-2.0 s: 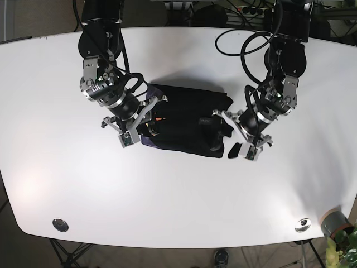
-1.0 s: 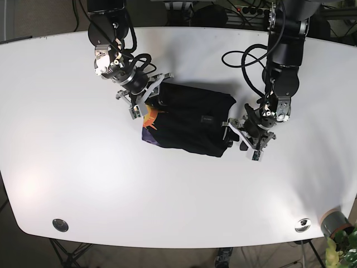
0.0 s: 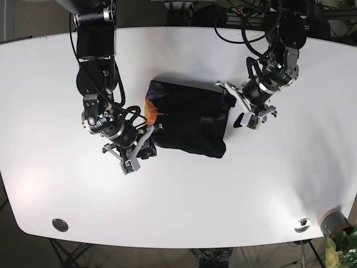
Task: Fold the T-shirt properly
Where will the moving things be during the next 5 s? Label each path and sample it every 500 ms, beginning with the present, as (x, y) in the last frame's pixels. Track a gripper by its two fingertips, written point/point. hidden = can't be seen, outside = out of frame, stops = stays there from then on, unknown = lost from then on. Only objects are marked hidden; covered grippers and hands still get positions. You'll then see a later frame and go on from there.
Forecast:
black T-shirt with orange print: (188, 119) (190, 123) (193, 126) (196, 128) (201, 130) (206, 131) (210, 134) (231, 135) (318, 129) (340, 110) (354, 99)
robot's left gripper: (236, 128)/(221, 121) (235, 105)/(220, 98) (232, 128)/(218, 121) (244, 160)/(230, 155) (242, 171)/(228, 167) (241, 174)/(218, 163) (215, 149)/(190, 141) (239, 134)/(216, 128) (325, 125)/(305, 121) outside/(340, 100) outside/(346, 104)
robot's right gripper: (154, 155)/(147, 157) (150, 152)/(144, 153) (147, 143)/(142, 144) (152, 117)/(146, 119) (178, 99)/(172, 102) (166, 113)/(160, 116) (155, 119)/(149, 121) (155, 119)/(149, 121) (155, 125)/(149, 127) (156, 126)/(149, 128) (153, 127)/(147, 130)

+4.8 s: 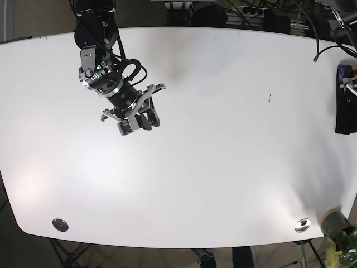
black T-shirt with orange print: (354, 99) (354, 98) (354, 98) (354, 98) (354, 98) (354, 98) (354, 98) (354, 98) (355, 112) (355, 142) (355, 148)
dark blue T-shirt: hidden hidden (188, 162) (190, 145) stops
robot's left gripper: outside/(344, 94) (353, 134)/(331, 127) (296, 151)/(271, 139) (295, 143)/(270, 133) (288, 121)/(265, 111) (284, 97)/(265, 89) (305, 94)/(286, 87) (307, 91)/(287, 84) (306, 91)/(287, 85) (304, 89)/(284, 82) (304, 92)/(284, 85)
robot's right gripper: (156, 125)/(150, 128) (149, 135)/(142, 138) (132, 135)/(125, 138) (122, 132)/(109, 135) (151, 130)/(130, 139) (197, 114)/(179, 129) (227, 117)/(213, 133) (227, 140)/(212, 155) (230, 135)/(216, 149) (237, 124)/(223, 140) (238, 119)/(224, 134)

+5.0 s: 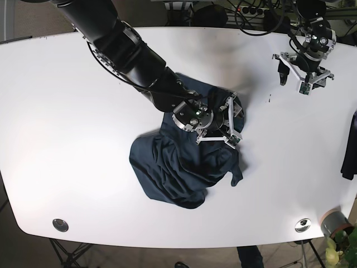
dark blue T-shirt: (190, 145) (191, 145) (189, 151) (187, 162) (175, 181) (161, 211) (150, 219) (141, 220) stops
robot's left gripper: (304, 92)/(284, 85) (304, 92)/(285, 85) (304, 92)/(284, 85) (305, 102)/(285, 96) (296, 117)/(275, 109) (273, 128)/(252, 119) (246, 147)/(224, 139) (215, 168)/(194, 159) (191, 190)/(172, 184) (175, 183)/(158, 173) (197, 191)/(179, 183)
robot's right gripper: (238, 119)/(224, 134) (237, 119)/(223, 134) (230, 119)/(229, 121) (213, 175)/(212, 176) (163, 232)/(161, 233) outside outside outside outside outside outside

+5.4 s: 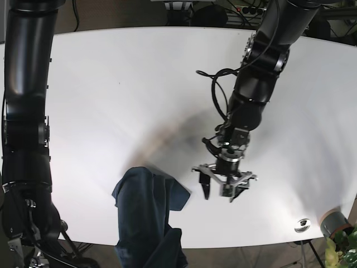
dark blue T-shirt: (148, 221) (186, 222) (187, 220) (188, 218) (188, 217) (188, 218) (188, 223) (198, 223) (216, 231) (199, 206) (193, 159)
robot's left gripper: (223, 198)/(203, 194) (283, 179)/(261, 179) (277, 162)/(255, 161) (233, 143)/(213, 136) (196, 162)/(177, 157) (185, 169)/(171, 165) (210, 178)/(209, 178) (268, 215)/(267, 215) (321, 258)/(320, 258) (302, 221)/(301, 221) (289, 155)/(288, 154)
robot's right gripper: outside outside outside outside outside outside outside outside outside (82, 239)/(81, 239) (79, 165)/(78, 164)

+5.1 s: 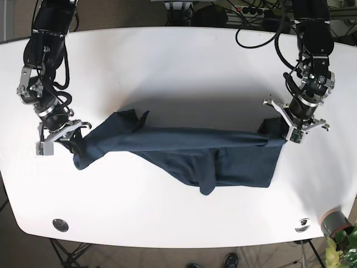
dark blue T-shirt: (192, 150) (205, 133) (208, 123) (206, 121) (205, 119) (204, 117) (204, 117) (202, 118) (199, 121) (196, 123) (194, 140)
robot's left gripper: (287, 142)/(285, 142) (290, 105)/(288, 105) (292, 100)/(290, 99) (291, 98)/(289, 98) (290, 99)/(289, 99) (290, 99)/(289, 98) (290, 99)/(289, 98) (290, 99)/(289, 98) (291, 105)/(290, 104) (293, 108)/(291, 108) (308, 139)/(307, 139)
robot's right gripper: (81, 154)/(80, 154) (84, 116)/(83, 116) (90, 94)/(89, 94) (99, 92)/(82, 91) (132, 123)/(112, 127) (131, 141)/(112, 142) (154, 134)/(136, 137) (149, 133)/(146, 133) (149, 130)/(146, 130) (138, 150)/(136, 150) (125, 187)/(122, 188)

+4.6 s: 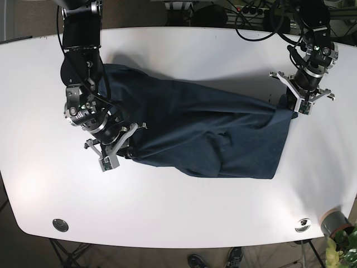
dark blue T-shirt: (195, 124) (194, 145) (206, 200) (209, 240) (173, 204) (189, 152) (183, 134) stops
robot's left gripper: (292, 112)/(290, 112) (317, 154)/(316, 154) (325, 230)/(324, 230) (335, 263)/(334, 262) (303, 199)/(302, 199) (291, 116)/(291, 115) (299, 85)/(298, 85) (307, 87)/(298, 83) (309, 103)/(299, 99) stops
robot's right gripper: (133, 156)/(131, 156) (120, 202)/(118, 202) outside outside (69, 227)/(66, 227) (81, 136)/(78, 136) (84, 95)/(82, 95) (88, 87)/(75, 86) (87, 121)/(66, 118) (86, 149)/(67, 146) (100, 143)/(82, 141)

